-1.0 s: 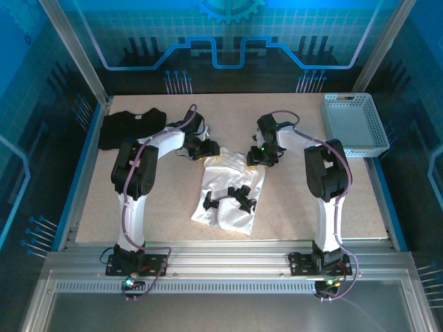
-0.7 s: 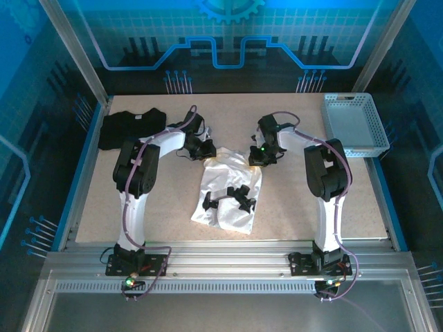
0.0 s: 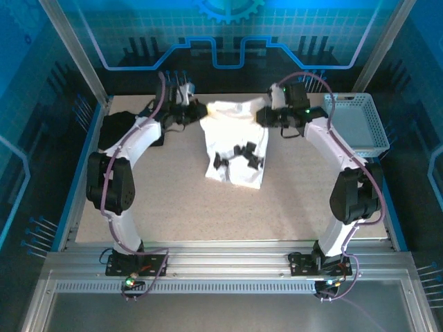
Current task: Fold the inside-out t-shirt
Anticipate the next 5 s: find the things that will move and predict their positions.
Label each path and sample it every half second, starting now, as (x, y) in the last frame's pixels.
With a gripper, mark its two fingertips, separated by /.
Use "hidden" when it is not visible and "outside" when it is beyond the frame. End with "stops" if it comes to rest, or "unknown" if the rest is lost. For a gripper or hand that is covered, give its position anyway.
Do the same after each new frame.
white t-shirt with black print: (235, 142) (231, 157) (228, 171) (228, 166) (228, 167) (229, 167) (228, 166) (190, 124) (165, 107) (146, 118) (134, 124)
robot's left gripper: (207, 112)/(208, 112) (202, 113)/(202, 113) (199, 164)/(199, 164) (198, 152)/(203, 150) (186, 159)/(202, 151) (205, 168)/(216, 162) (213, 164)/(214, 164) (182, 121)/(183, 121) (149, 97)/(150, 97) (102, 121)/(122, 120) (109, 127)/(132, 116)
robot's right gripper: (257, 118)/(258, 118) (256, 116)/(257, 116) (252, 169)/(253, 168) (246, 157)/(251, 158) (252, 157)/(265, 158) (247, 165)/(259, 166) (248, 165)/(260, 166) (256, 153)/(269, 153) (253, 155)/(266, 155) (255, 158)/(269, 158) (274, 159)/(300, 156)

